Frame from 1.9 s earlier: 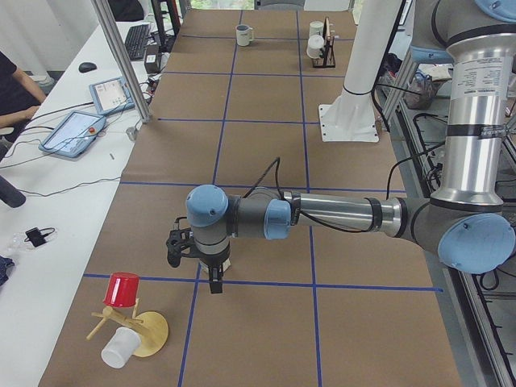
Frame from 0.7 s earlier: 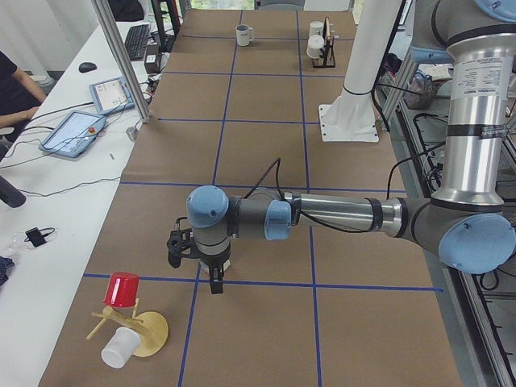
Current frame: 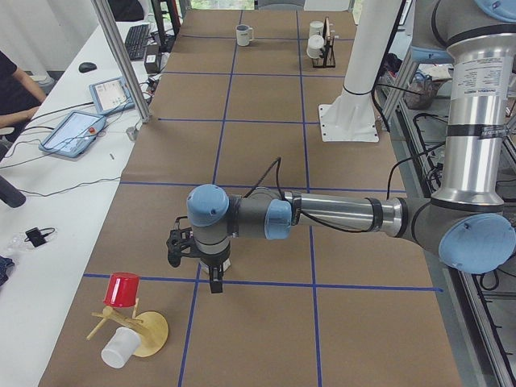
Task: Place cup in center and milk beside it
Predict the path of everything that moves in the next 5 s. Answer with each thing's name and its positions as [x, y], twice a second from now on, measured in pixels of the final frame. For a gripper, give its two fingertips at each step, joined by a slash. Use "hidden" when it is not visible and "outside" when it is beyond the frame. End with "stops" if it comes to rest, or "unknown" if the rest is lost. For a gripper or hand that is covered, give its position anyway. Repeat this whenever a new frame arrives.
white mug: [244, 35] [244, 35] [244, 35] [244, 35] [244, 35] [244, 35] [243, 36] [243, 37] [237, 45] [227, 58] [217, 71]
robot's left gripper: [218, 287]/[218, 257] [214, 283]/[215, 253] [206, 282]/[207, 252] [204, 281]/[204, 251] stops
robot's right gripper: [257, 6]/outside [255, 7]/[258, 0] [254, 9]/[255, 2] [249, 14]/[249, 7] [245, 20]/[244, 15] [244, 26]/[243, 20] [245, 31]/[245, 25] [245, 34]/[245, 31] [238, 30]/[238, 30] [217, 26]/[217, 26] [212, 55]/[213, 55]

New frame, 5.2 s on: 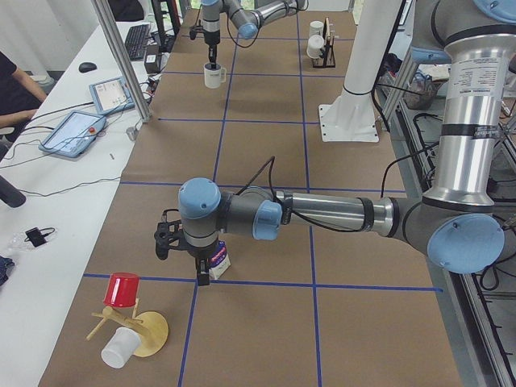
white mug: [214, 76] [217, 90] [221, 104] [222, 109] stops
robot's left gripper: [203, 280]/[203, 250] [203, 281]/[203, 251] [203, 281]/[203, 251] [203, 278]/[203, 249] [201, 252]/[203, 223] [195, 243]/[211, 221] [196, 249]/[216, 230] [200, 253]/[219, 234] [199, 255]/[218, 236] [200, 256]/[218, 237] [202, 259]/[219, 241]
robot's right gripper: [214, 68]/[214, 68] [218, 90]/[218, 90] [222, 99]/[223, 99] [223, 102]/[224, 97] [214, 85]/[217, 77] [213, 58]/[216, 52] [217, 45]/[220, 38] [218, 43]/[220, 37] stops

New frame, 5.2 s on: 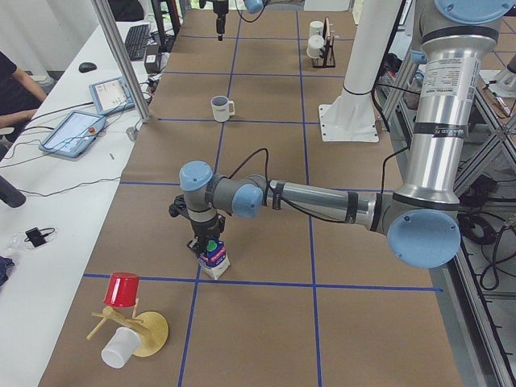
blue and white milk carton: [214, 258] [208, 224] [202, 191] [209, 153] [216, 128] [217, 116] [219, 115] stops
robot's left gripper: [204, 257]/[216, 244] [204, 238]/[214, 228] [191, 190]/[200, 180] [203, 142]/[208, 133] [213, 122]/[215, 114] [214, 110]/[216, 103] [217, 109]/[219, 102] [218, 109]/[220, 102] [218, 110]/[219, 98] [216, 105]/[216, 89] [217, 101]/[215, 84]
robot's right gripper: [221, 42]/[223, 35] [222, 42]/[224, 35] [223, 41]/[225, 34] [229, 39]/[230, 32] [231, 38]/[233, 32] [232, 38]/[234, 32] [233, 38]/[235, 31] [233, 38]/[235, 31] [235, 37]/[236, 30] stops

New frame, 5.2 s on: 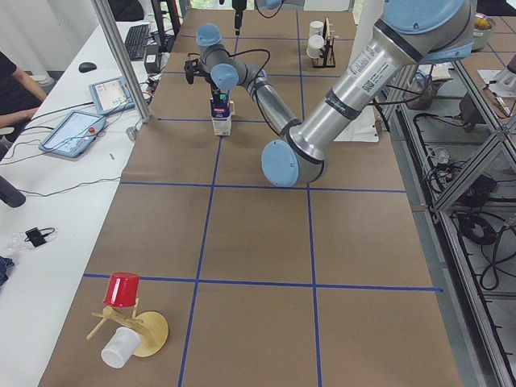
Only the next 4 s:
robot's left gripper: [217, 107]/[216, 89] [209, 137]/[211, 117] [219, 210]/[226, 188] [231, 262]/[235, 237] [232, 272]/[232, 246] [232, 275]/[230, 247] [234, 277]/[230, 249] stops
robot's right gripper: [238, 35]/[240, 28] [238, 24]/[237, 15] [244, 9]/[244, 1] [253, 6]/outside [260, 7]/outside stops

